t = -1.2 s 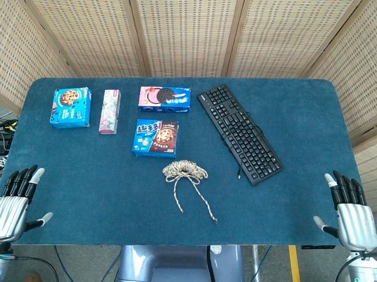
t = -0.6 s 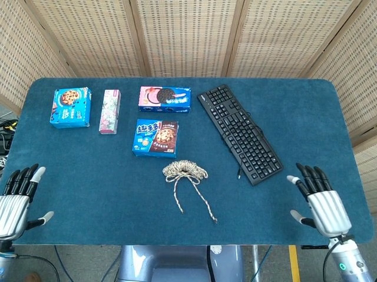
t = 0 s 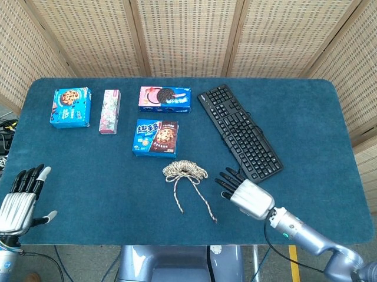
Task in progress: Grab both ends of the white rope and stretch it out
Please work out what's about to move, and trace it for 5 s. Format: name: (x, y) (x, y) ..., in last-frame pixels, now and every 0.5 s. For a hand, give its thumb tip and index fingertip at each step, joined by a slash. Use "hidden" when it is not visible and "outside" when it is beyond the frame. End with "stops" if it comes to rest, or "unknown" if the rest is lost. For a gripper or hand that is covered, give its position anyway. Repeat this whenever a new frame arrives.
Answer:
left robot hand: (56, 212)/(50, 167) (58, 211)/(53, 167) (58, 211)/(53, 167) (58, 211)/(53, 167) (58, 211)/(53, 167) (58, 212)/(54, 168) (58, 212)/(54, 168) (62, 210)/(59, 167) (85, 203)/(91, 165) (128, 199)/(143, 181) (164, 201)/(176, 190)
right robot hand: (232, 204)/(223, 194) (213, 210)/(207, 204) (207, 212)/(202, 208) (205, 211)/(200, 209) (204, 209)/(199, 208) (204, 207)/(200, 206) (204, 206)/(200, 204) (206, 203)/(202, 201) (215, 196)/(211, 193) (226, 193)/(222, 188) (227, 192)/(223, 187)

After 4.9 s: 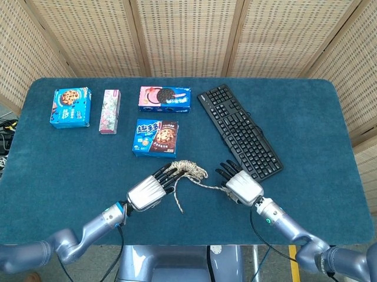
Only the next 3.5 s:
white rope bundle: (188, 175) (188, 175) (188, 175) (188, 175) (188, 174) (188, 173) (186, 171) (180, 174)
left robot hand: (160, 201)/(174, 189) (177, 201)/(185, 194) (182, 202)/(189, 197) (183, 202)/(189, 198) (183, 202)/(188, 198) (173, 193)/(178, 189) (133, 169)/(137, 164) (102, 169)/(105, 162)
right robot hand: (227, 192)/(223, 187) (227, 191)/(223, 186) (226, 190)/(223, 185) (227, 190)/(224, 185) (228, 190)/(225, 185) (232, 187)/(230, 181) (250, 180)/(247, 174) (273, 180)/(271, 173)

